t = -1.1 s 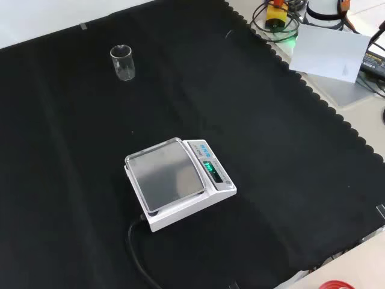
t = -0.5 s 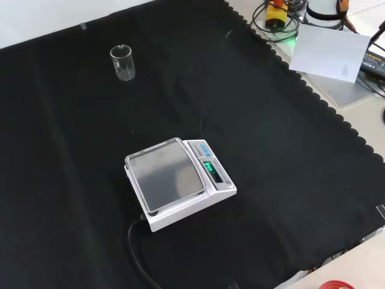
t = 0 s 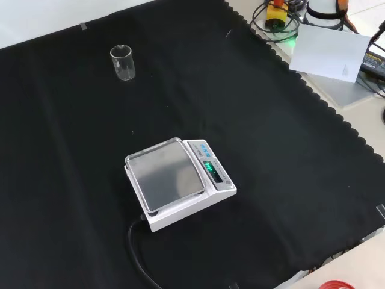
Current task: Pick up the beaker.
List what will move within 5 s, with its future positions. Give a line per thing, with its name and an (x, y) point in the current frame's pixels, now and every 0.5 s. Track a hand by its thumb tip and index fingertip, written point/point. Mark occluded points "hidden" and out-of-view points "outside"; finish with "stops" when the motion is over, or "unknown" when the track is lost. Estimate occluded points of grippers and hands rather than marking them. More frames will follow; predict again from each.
clear glass beaker: (123, 63) (123, 63) (123, 63) (123, 63) (123, 63) (123, 63) (122, 62) (120, 60) (118, 58) (121, 55) (121, 49)
white robot hand: outside outside outside outside outside (144, 57)/(102, 35) (135, 57)/(94, 35) (125, 60)/(87, 40) (126, 67)/(95, 51) (128, 68)/(106, 55) (128, 63)/(106, 48)

